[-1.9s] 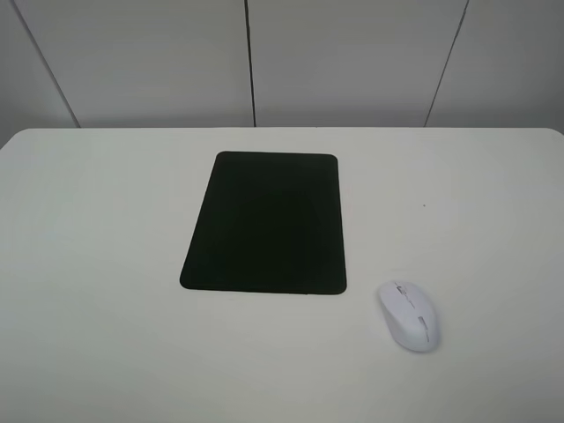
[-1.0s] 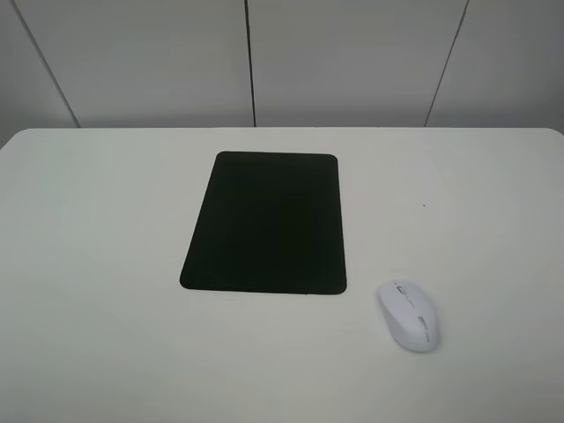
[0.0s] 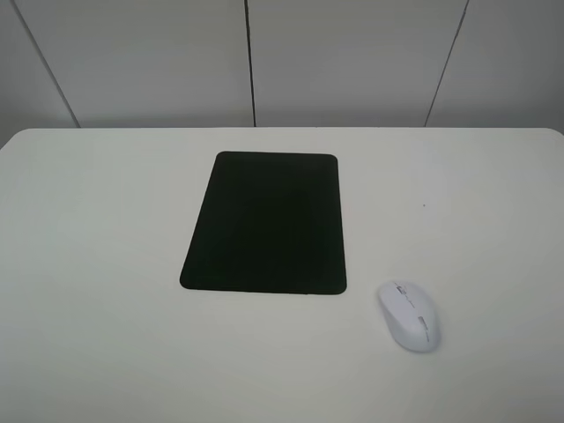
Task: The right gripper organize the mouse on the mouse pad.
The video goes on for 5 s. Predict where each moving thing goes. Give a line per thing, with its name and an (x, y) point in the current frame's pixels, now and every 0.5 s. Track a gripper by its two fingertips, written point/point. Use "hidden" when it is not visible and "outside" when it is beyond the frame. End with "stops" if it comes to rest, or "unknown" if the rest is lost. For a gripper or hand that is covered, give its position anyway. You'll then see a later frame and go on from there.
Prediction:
white computer mouse: (409, 316) (409, 316) (409, 316) (409, 316) (409, 316) (409, 316) (409, 316) (409, 316) (410, 317) (409, 315) (399, 291)
black robot gripper: outside (546, 193)/(562, 196) (426, 249)/(494, 248) (408, 272)/(473, 267) (390, 296)/(452, 286) (376, 313)/(436, 301) (374, 324)/(437, 310) (374, 326)/(437, 312) (383, 323)/(434, 311) (383, 322)/(434, 310) (373, 298)/(424, 287)

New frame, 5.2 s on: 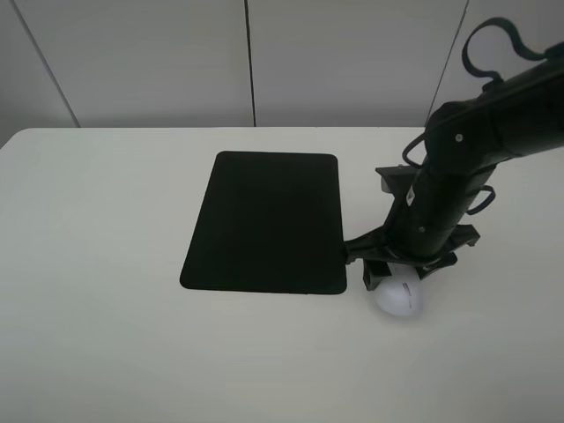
white computer mouse: (396, 284) (354, 224) (317, 201) (284, 199) (279, 203) stops
black robot gripper: (369, 290)/(421, 279) (331, 226)/(376, 222) (297, 201)/(338, 199) (266, 199)/(304, 197) (262, 202)/(299, 200) (259, 203)/(301, 201) (255, 197)/(303, 194) (251, 190)/(305, 187) (261, 174)/(318, 171) (329, 179)/(385, 175) (443, 195)/(501, 198)

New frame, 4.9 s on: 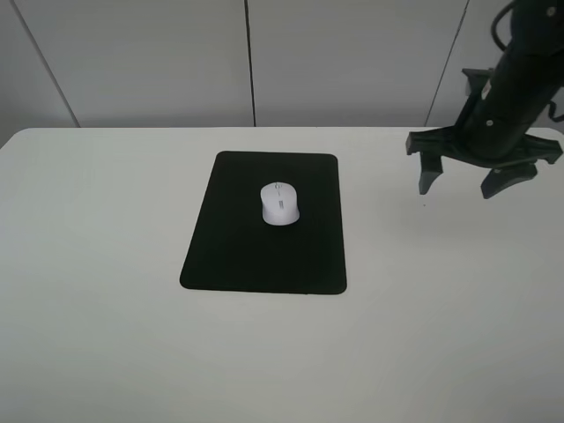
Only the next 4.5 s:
black robot gripper: (422, 194)/(486, 197) (509, 197)/(551, 201) outside outside outside outside outside outside outside outside

